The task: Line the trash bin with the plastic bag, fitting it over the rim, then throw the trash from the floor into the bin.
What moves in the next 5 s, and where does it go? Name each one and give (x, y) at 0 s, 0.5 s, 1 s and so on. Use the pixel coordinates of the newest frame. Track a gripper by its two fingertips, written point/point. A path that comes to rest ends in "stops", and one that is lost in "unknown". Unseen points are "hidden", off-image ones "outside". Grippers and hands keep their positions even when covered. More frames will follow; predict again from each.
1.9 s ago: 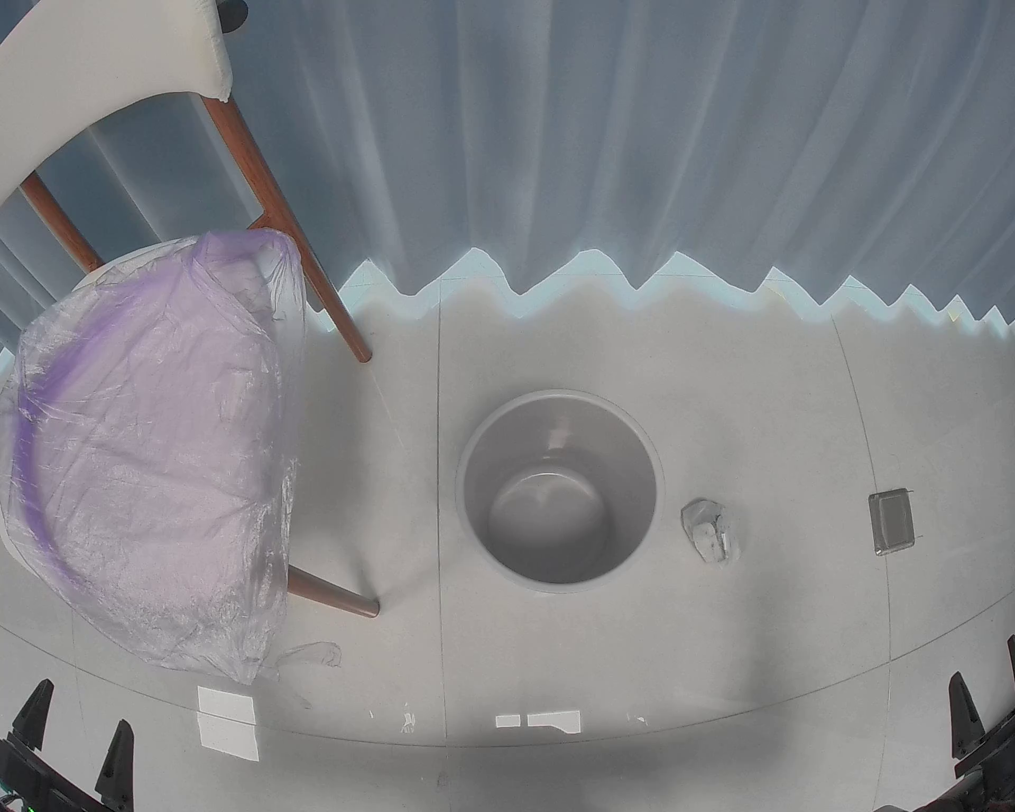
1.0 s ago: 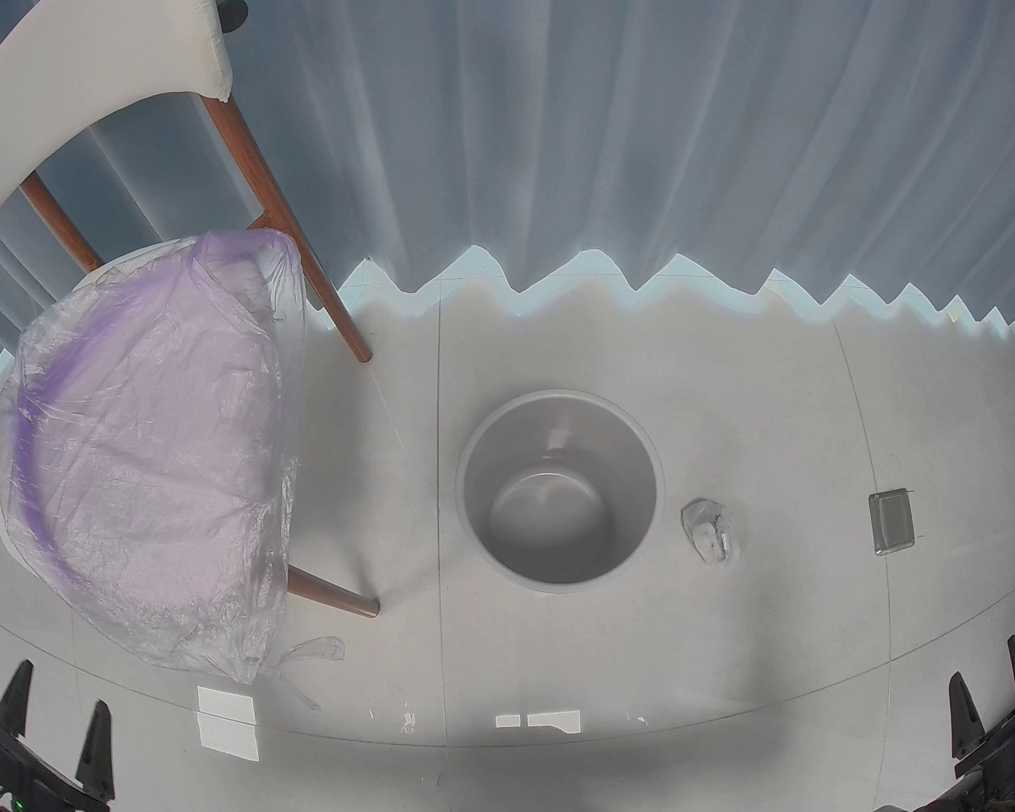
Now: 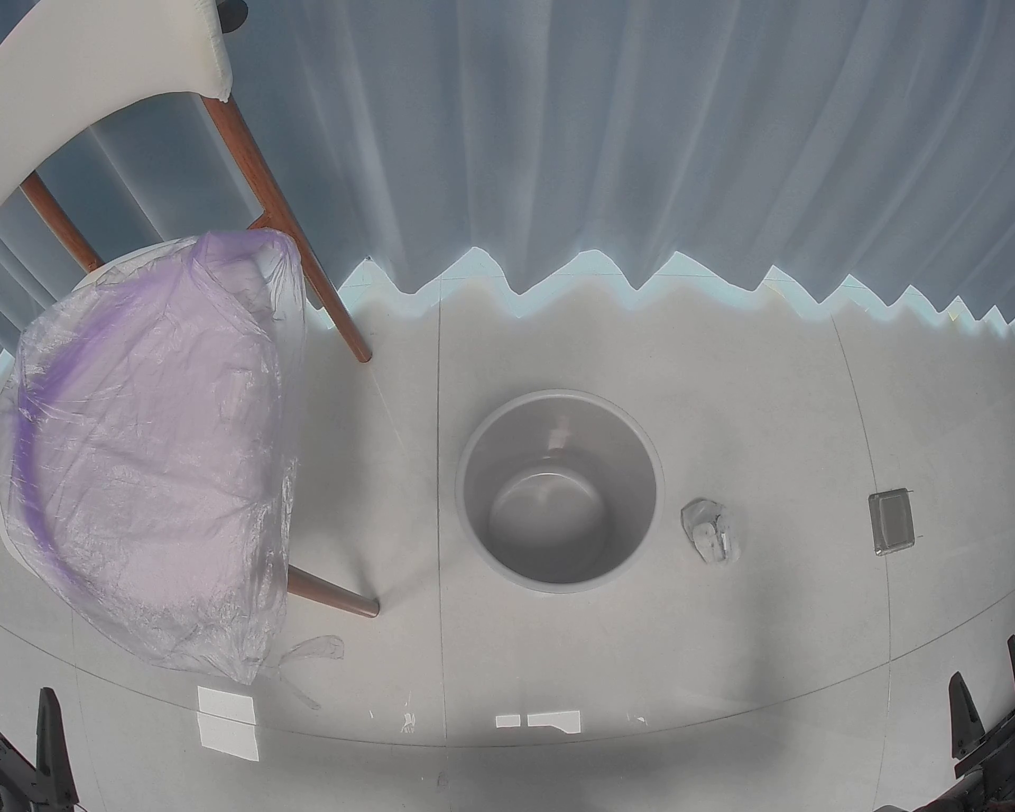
robot's left gripper: outside/(45, 689) outside/(48, 689) (11, 581)/(108, 722) (80, 594)/(174, 772) (162, 522)/(229, 694) (192, 496)/(273, 610) (164, 416)/(280, 512) (251, 449)/(355, 542) (224, 389)/(325, 463) (228, 428)/(309, 497) (262, 452)/(266, 457)

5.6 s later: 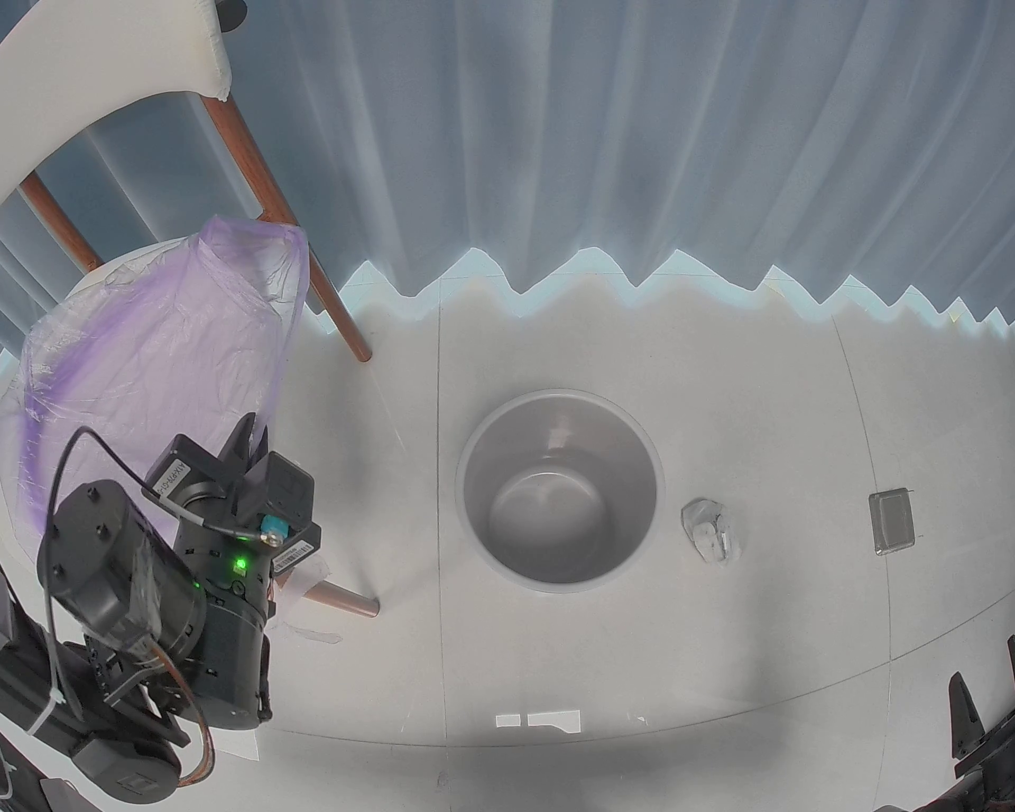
translucent purple plastic bag: (167, 439) (165, 450) (178, 457) (184, 462) (194, 469) (211, 481) (228, 493) (252, 515) (297, 501) (338, 492) (383, 491)
robot's left gripper: (252, 422)/(257, 426) (245, 461)/(250, 465) (276, 475)/(282, 480) (278, 525)/(283, 531) (283, 477)/(287, 483) (298, 518)/(303, 523) (341, 535)/(345, 541) (365, 570)/(369, 577) (432, 508)/(437, 513) (492, 468)/(497, 472) (549, 458)/(554, 463)

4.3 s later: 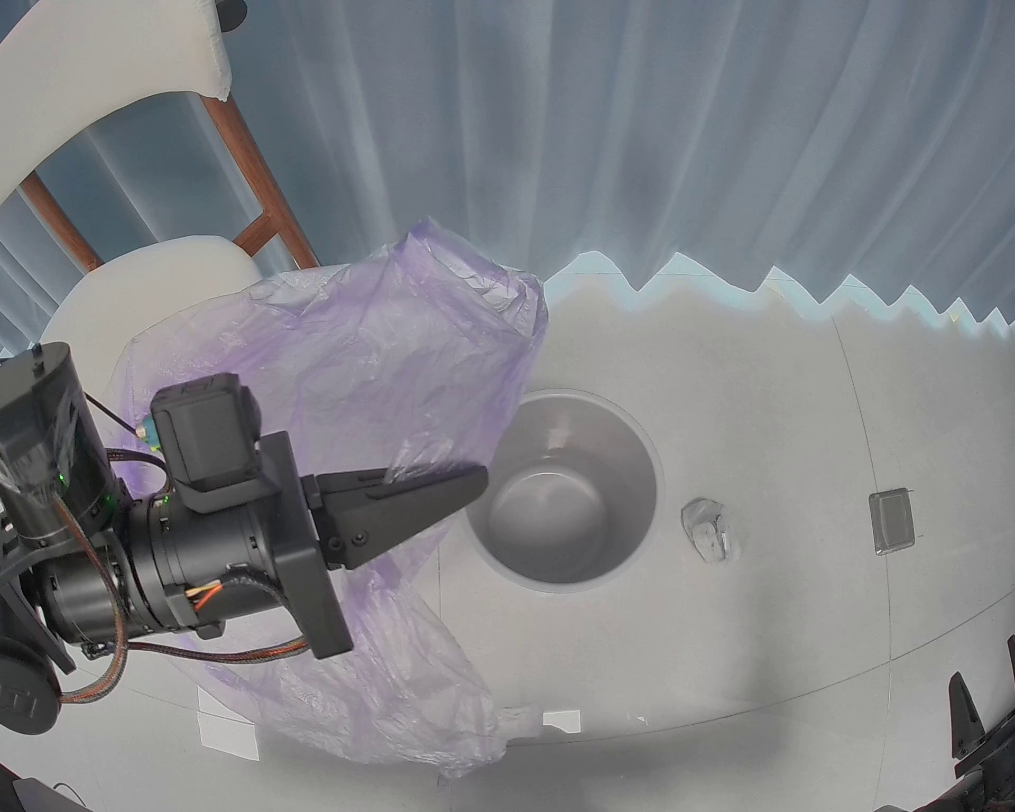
translucent purple plastic bag: (327, 492) (355, 492) (425, 490) (471, 489) (528, 479) (588, 462) (633, 443) (629, 424) (597, 419) (565, 425) (565, 424)
robot's left gripper: (477, 473)/(481, 478) (519, 469)/(524, 473) (598, 436)/(603, 440) (656, 422)/(661, 426) (687, 378)/(693, 381) (748, 330)/(754, 332) (728, 314)/(734, 316) (605, 366)/(609, 368) (494, 389)/(498, 390) (475, 379)/(479, 380) (484, 382)/(488, 384)

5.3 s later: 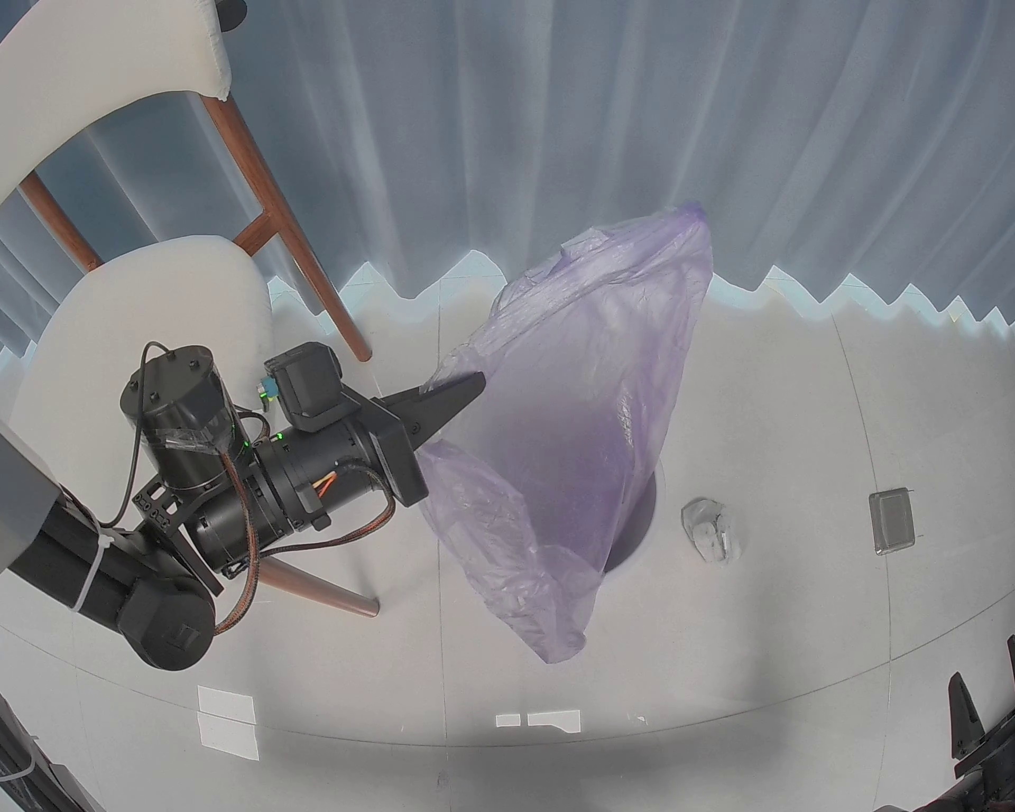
translucent purple plastic bag: (565, 423) (576, 430) (577, 430) (570, 427) (563, 425) (564, 427) (565, 429) (566, 431) (580, 444) (553, 439) (546, 418)
robot's left gripper: (475, 378)/(479, 380) (493, 399)/(497, 401) (501, 398)/(505, 400) (498, 392)/(502, 394) (485, 383)/(489, 384) (476, 377)/(480, 379) (481, 386)/(485, 388) (499, 402)/(503, 404) (521, 426)/(526, 429) (496, 399)/(501, 401) (457, 351)/(461, 352)
robot's right gripper: (957, 678)/(1010, 644) (957, 678)/(1010, 644) outside (947, 587)/(982, 570) (849, 558)/(896, 555) (778, 462)/(828, 479) (760, 394)/(810, 419) (737, 355)/(747, 360) (665, 343)/(668, 344) (590, 465)/(593, 465) (621, 513)/(623, 512)

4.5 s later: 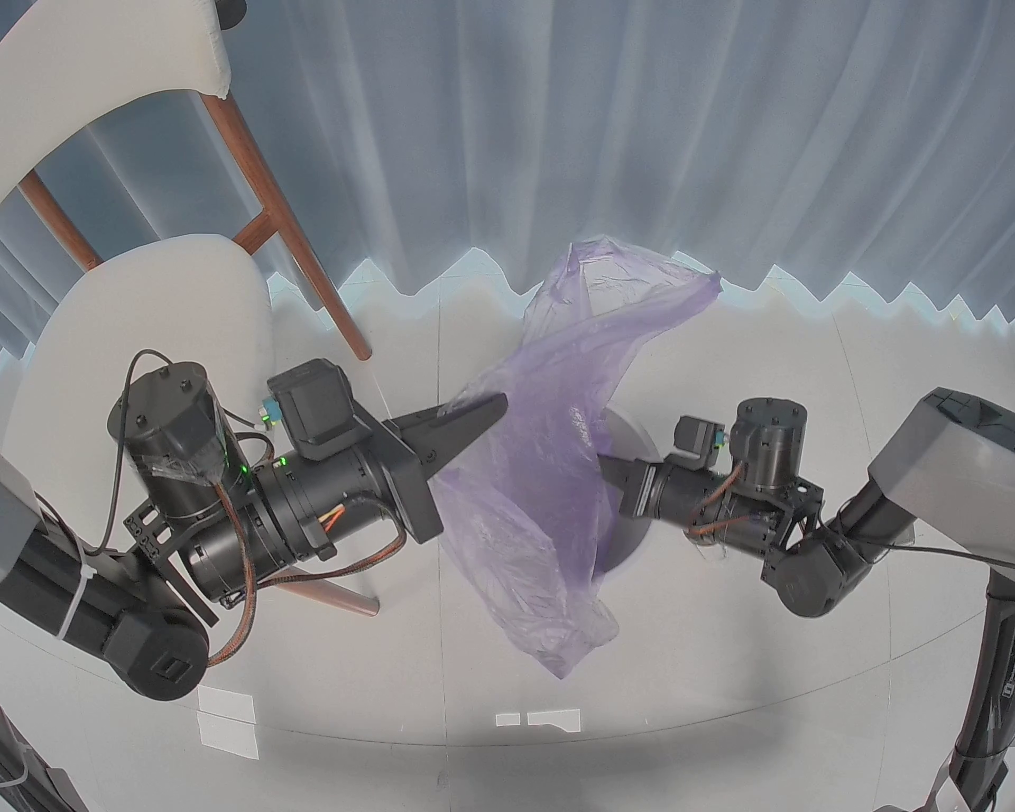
translucent purple plastic bag: (553, 439) (546, 418) (541, 405) (542, 404) (544, 401) (553, 400) (574, 429) (589, 450) (604, 471) stops
robot's left gripper: (496, 399)/(501, 401) (457, 351)/(461, 352) (458, 352)/(462, 353) (459, 353)/(463, 354) (464, 360)/(468, 361) (473, 376)/(478, 377) (495, 412)/(499, 413) (534, 461)/(538, 463) (560, 497)/(564, 499) (561, 499)/(565, 502) (548, 462)/(581, 482)
robot's right gripper: (590, 465)/(593, 465) (621, 513)/(623, 512) (639, 675)/(642, 673) (560, 726)/(563, 724) (535, 556)/(537, 556) (523, 479)/(526, 480) (577, 593)/(581, 594) (702, 577)/(705, 579) (687, 422)/(734, 489) (659, 406)/(690, 445) (674, 424)/(677, 428)

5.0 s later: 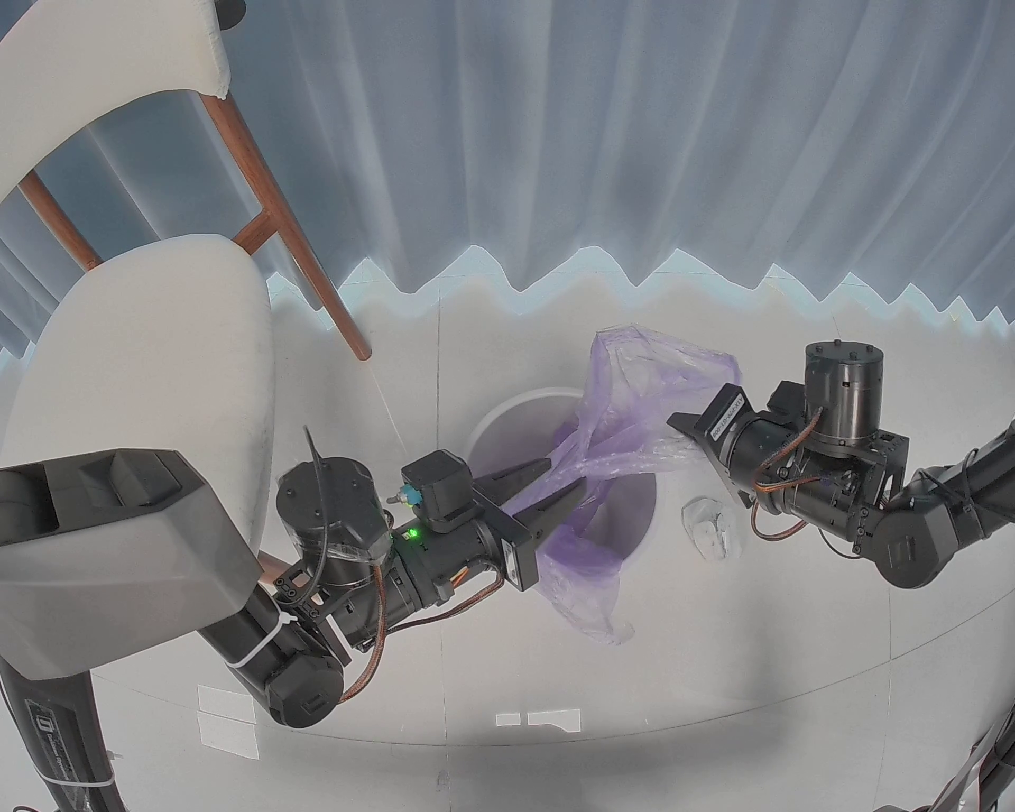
translucent purple plastic bag: (611, 469) (619, 482) (628, 495) (625, 498) (624, 498) (617, 497) (609, 493) (603, 494) (605, 513) (602, 528) (586, 528)
robot's left gripper: (548, 462)/(581, 482) (476, 458)/(558, 497) (505, 527)/(579, 579) (487, 536)/(560, 583) (467, 510)/(540, 546) (458, 497)/(532, 531) (502, 516)/(505, 517) (479, 499)/(482, 499) (495, 503)/(499, 502) (502, 537)/(507, 537) (491, 550)/(495, 550)
robot's right gripper: (674, 424)/(677, 428) (724, 415)/(725, 419) (726, 417)/(728, 420) (722, 423)/(724, 427) (725, 424)/(726, 428) (727, 427)/(729, 431) (721, 445)/(723, 448) (722, 465)/(724, 469) (720, 508)/(722, 511) (692, 555)/(695, 557) (647, 574)/(650, 576)

